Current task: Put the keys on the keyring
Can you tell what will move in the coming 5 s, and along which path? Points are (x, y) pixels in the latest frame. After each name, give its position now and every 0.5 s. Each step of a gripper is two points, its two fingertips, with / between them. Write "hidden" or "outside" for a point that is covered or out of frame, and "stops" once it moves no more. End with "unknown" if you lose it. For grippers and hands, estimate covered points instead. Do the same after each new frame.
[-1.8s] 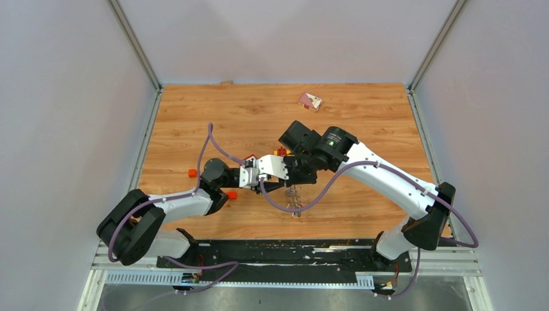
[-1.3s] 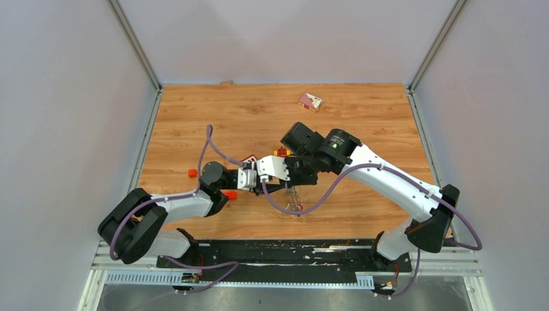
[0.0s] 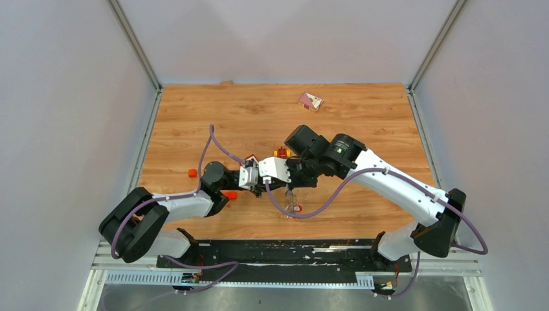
large metal keyring with tagged keys: (291, 199) (290, 201) (290, 203) (286, 195) (283, 190) (284, 189) (283, 187) (287, 189) (294, 189) (288, 190) (289, 191)
robot's left gripper: (292, 183)/(292, 183) (291, 184)/(291, 184) (291, 185)/(291, 185) (291, 177)/(291, 177) (291, 169)/(291, 169) (291, 165)/(291, 165) (291, 166)/(291, 166) (292, 171)/(292, 171) stops
robot's right gripper: (295, 184)/(295, 183) (302, 190)/(301, 178) (294, 189)/(293, 184) (294, 186)/(293, 182) (293, 178)/(293, 175) (291, 177)/(291, 174) (292, 181)/(293, 173) (300, 176)/(301, 168) (294, 180)/(295, 172) (293, 187)/(292, 178) (291, 187)/(291, 181)

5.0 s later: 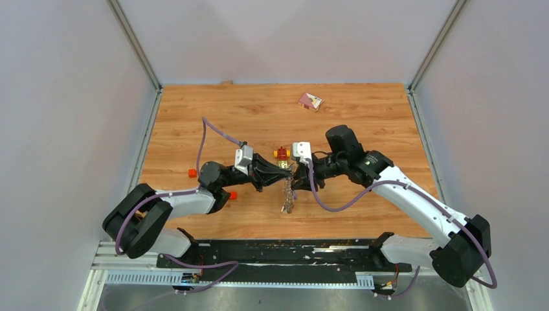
large metal keyring with tagged keys: (289, 191) (286, 189) (289, 189) (291, 190) (292, 192) (291, 192) (289, 190) (297, 190) (291, 193) (293, 191) (321, 189)
robot's left gripper: (292, 172)/(292, 172) (292, 172)/(292, 172) (292, 172)/(292, 172) (293, 173)/(293, 173) (293, 176)/(293, 176) (293, 175)/(293, 175) (293, 172)/(293, 172) (293, 173)/(293, 173) (293, 174)/(293, 174) (294, 173)/(294, 173) (290, 157)/(295, 176)
robot's right gripper: (291, 187)/(291, 180) (292, 185)/(291, 180) (297, 182)/(297, 177) (299, 175)/(299, 175) (300, 195)/(299, 182) (293, 193)/(292, 178) (291, 182)/(291, 179) (296, 180)/(297, 179) (299, 178)/(299, 177) (304, 174)/(304, 173) (332, 172)/(332, 170)

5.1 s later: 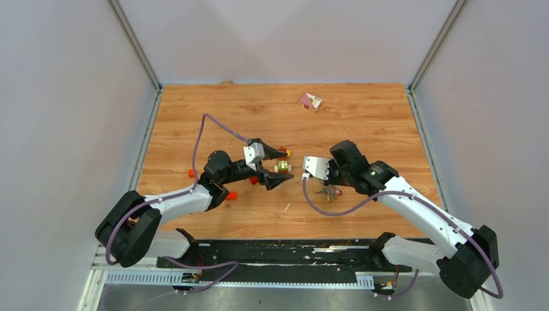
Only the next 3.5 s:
large metal keyring with tagged keys: (329, 188) (356, 176) (354, 168) (344, 169) stops
robot's left gripper: (287, 154)/(293, 173) (279, 149)/(288, 166) (263, 130)/(278, 145) (247, 127)/(265, 142) (246, 127)/(264, 142) (234, 120)/(256, 135) (217, 116)/(240, 128) (212, 125)/(235, 137)
robot's right gripper: (337, 172)/(338, 170) (358, 170)/(358, 169) (352, 175)/(351, 173) (330, 173)/(329, 171) (323, 171)/(317, 161) (324, 163)/(327, 139) (338, 131)/(362, 115) (340, 135)/(367, 124)

